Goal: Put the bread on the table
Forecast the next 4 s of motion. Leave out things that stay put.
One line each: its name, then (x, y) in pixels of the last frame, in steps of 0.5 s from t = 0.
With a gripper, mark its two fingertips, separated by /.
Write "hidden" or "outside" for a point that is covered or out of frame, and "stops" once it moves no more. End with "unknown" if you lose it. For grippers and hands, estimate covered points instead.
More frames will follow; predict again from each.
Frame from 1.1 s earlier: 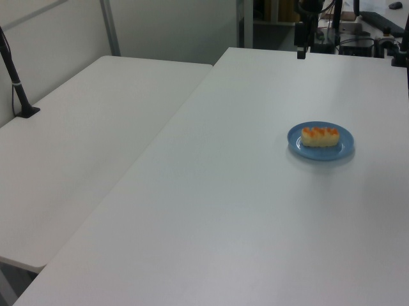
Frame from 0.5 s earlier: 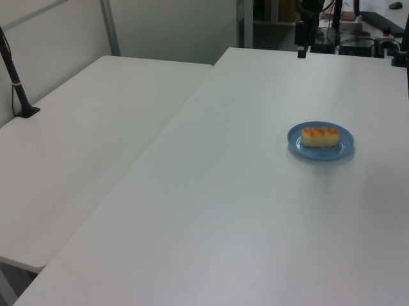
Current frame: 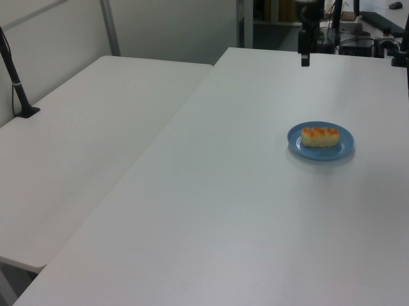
bread loaf with orange top: (320, 136) (320, 136) (320, 136) (320, 135) (319, 131) (323, 109) (321, 97) (318, 102) (318, 102)
gripper: (313, 55)/(306, 67) (325, 102)/(323, 118) (326, 123)/(326, 140) (321, 129)/(321, 143) (320, 131)/(319, 139) (325, 107)/(324, 114) (323, 95)/(321, 102) (316, 83)/(311, 96) (296, 59)/(284, 74)

